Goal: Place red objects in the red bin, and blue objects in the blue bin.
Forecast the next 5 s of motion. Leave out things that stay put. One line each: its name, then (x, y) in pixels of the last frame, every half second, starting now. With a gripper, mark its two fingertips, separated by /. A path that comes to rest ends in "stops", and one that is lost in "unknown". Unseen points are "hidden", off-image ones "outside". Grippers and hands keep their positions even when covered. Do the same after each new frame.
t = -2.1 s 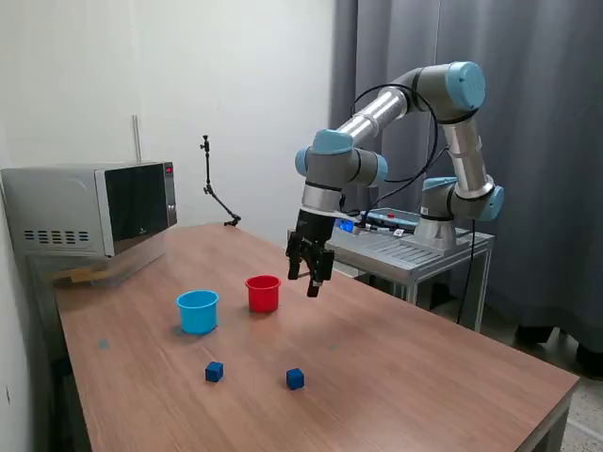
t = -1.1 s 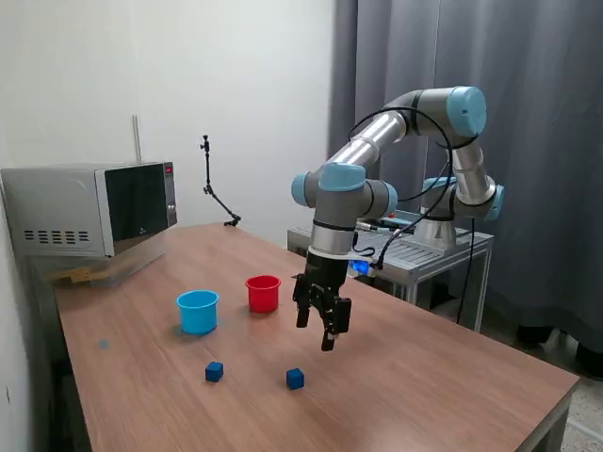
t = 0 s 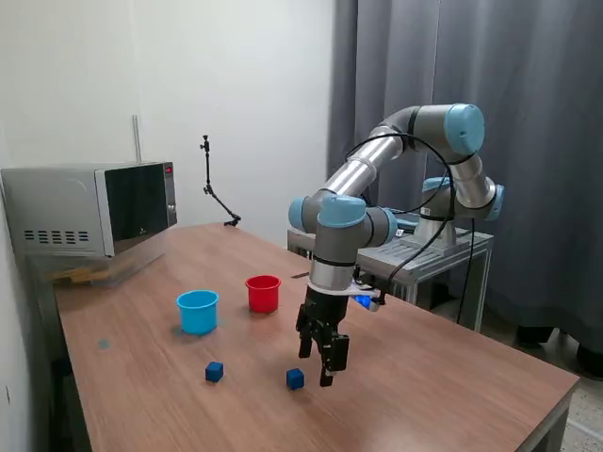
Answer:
gripper: (307, 358)/(327, 384) (306, 365)/(327, 392) (298, 364)/(321, 389) (291, 361)/(313, 386) (284, 356)/(304, 381) (284, 356)/(304, 381) (290, 359)/(311, 384) (291, 361)/(313, 385) (290, 363)/(312, 388) stops

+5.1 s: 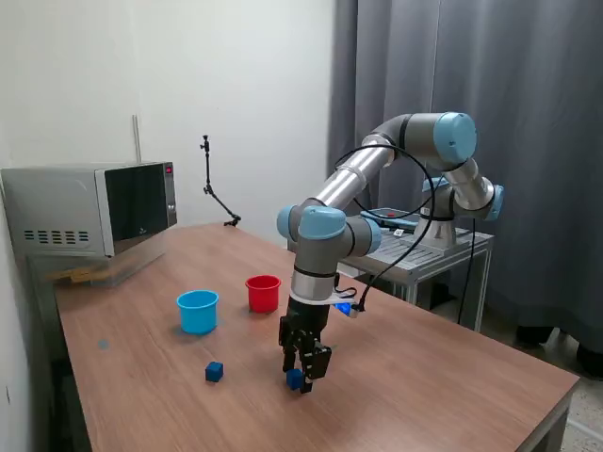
blue cube: (295, 379) (291, 369) (282, 353) (256, 314) (231, 282) (215, 280) (205, 282) (204, 282) (205, 283) stops
gripper: (294, 376)/(303, 386) (298, 383)/(298, 383) (284, 348)/(284, 348) (249, 296)/(249, 296) (232, 286)/(232, 286) (215, 283)/(215, 283) (205, 285)/(205, 285) (204, 286)/(204, 286) (206, 287)/(206, 287) stops

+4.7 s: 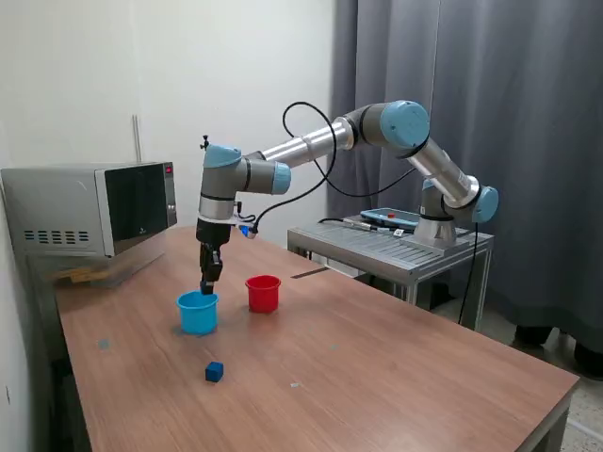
gripper: (207, 291)/(207, 291) (208, 291)/(208, 291) (208, 291)/(208, 291) (208, 291)/(208, 291) (208, 292)/(208, 292) (207, 291)/(207, 291) (204, 279)/(211, 296) (219, 288)/(229, 306) (244, 306)/(250, 326) (244, 323)/(255, 346) (243, 336)/(244, 360)

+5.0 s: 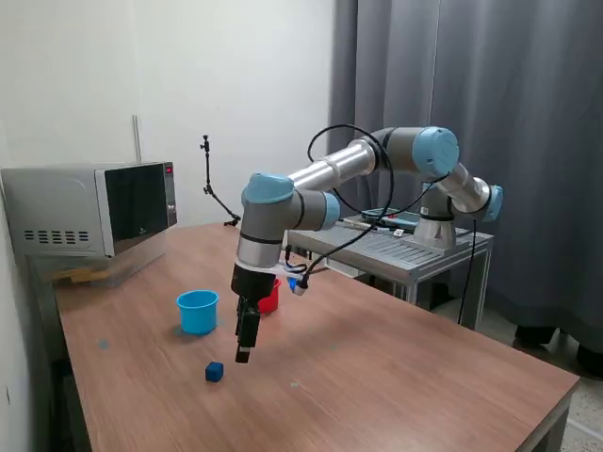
gripper: (243, 336)/(244, 360) (242, 343)/(236, 367) (239, 352)/(228, 376) (236, 352)/(223, 376) (233, 359)/(222, 384) (227, 360)/(219, 387) (220, 351)/(210, 376) (222, 348)/(207, 372) (227, 352)/(212, 376) (229, 354)/(214, 378) (232, 357)/(218, 381)

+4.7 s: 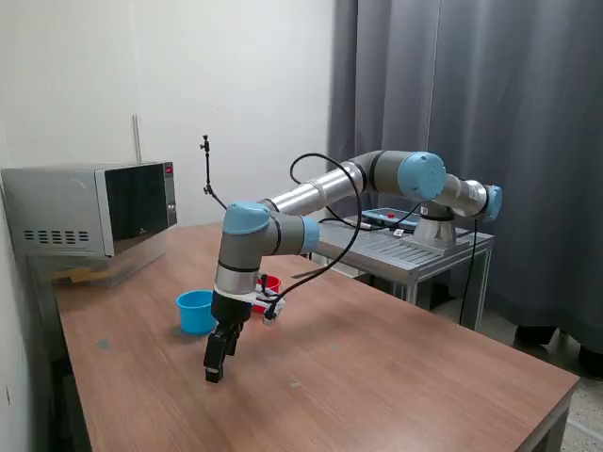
blue cube: (214, 372) (214, 372) (214, 372) (214, 372) (214, 372) (212, 367) (201, 337) (193, 300) (191, 286) (189, 272) (195, 276)
gripper: (230, 355)/(216, 380) (232, 357)/(218, 382) (233, 358)/(218, 382) (231, 357)/(217, 381) (224, 374)/(224, 374) (224, 373)/(224, 373) (208, 336)/(208, 336) (201, 303)/(201, 303) (194, 287)/(194, 287) (196, 276)/(196, 276) (202, 278)/(202, 278)

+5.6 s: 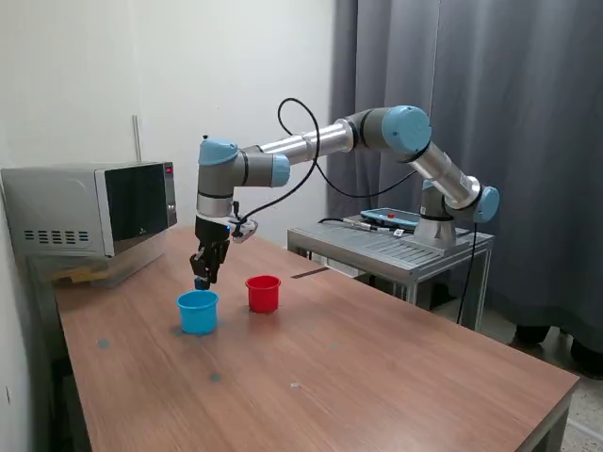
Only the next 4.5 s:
gripper: (209, 285)/(209, 285) (211, 288)/(211, 288) (210, 288)/(210, 288) (210, 288)/(210, 288) (219, 276)/(201, 292) (220, 239)/(214, 254) (266, 180)/(285, 190) (316, 145)/(345, 150) (349, 136)/(380, 140) (350, 155)/(378, 162)

